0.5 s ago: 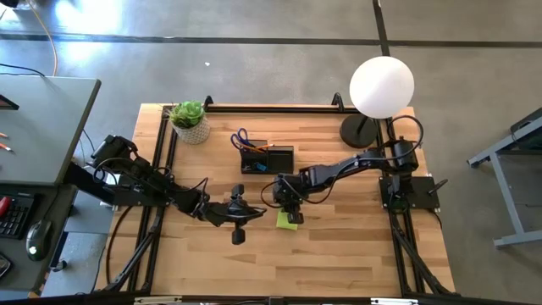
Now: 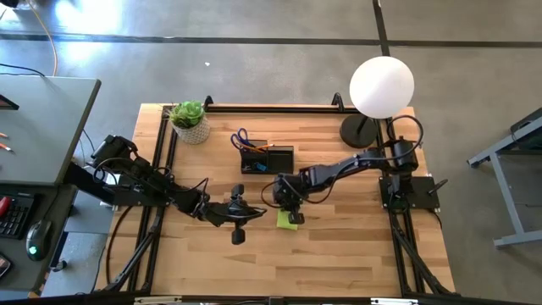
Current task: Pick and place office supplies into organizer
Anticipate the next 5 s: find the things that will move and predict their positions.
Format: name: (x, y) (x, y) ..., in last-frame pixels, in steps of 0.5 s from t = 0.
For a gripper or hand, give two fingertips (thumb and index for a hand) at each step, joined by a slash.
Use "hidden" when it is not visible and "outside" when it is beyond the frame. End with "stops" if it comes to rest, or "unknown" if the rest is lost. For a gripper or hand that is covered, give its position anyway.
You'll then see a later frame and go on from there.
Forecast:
green sticky note pad: (287, 220) (285, 200) (283, 180) (281, 159) stops
robot's left gripper: (262, 216)/(262, 216) (262, 216)/(262, 216) (262, 216)/(262, 216) (263, 216)/(263, 216) (263, 216)/(263, 216) (263, 216)/(263, 216) (263, 218)/(263, 219) (251, 204)/(251, 204) (239, 180)/(239, 180) (214, 179)/(214, 179) (210, 179)/(210, 179)
robot's right gripper: (284, 211)/(284, 211) (282, 194)/(282, 194) (281, 155)/(281, 155) (279, 152)/(279, 152) (277, 156)/(277, 154) (278, 155)/(277, 150) (288, 152)/(289, 147) (311, 160)/(312, 159) (329, 163)/(329, 163) (337, 167)/(337, 167) (341, 168)/(341, 168)

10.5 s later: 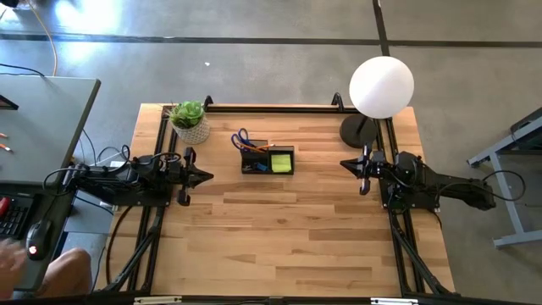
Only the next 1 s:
human hand: (1, 254)/(9, 240) (18, 243)/(31, 225) (18, 246)/(31, 228)

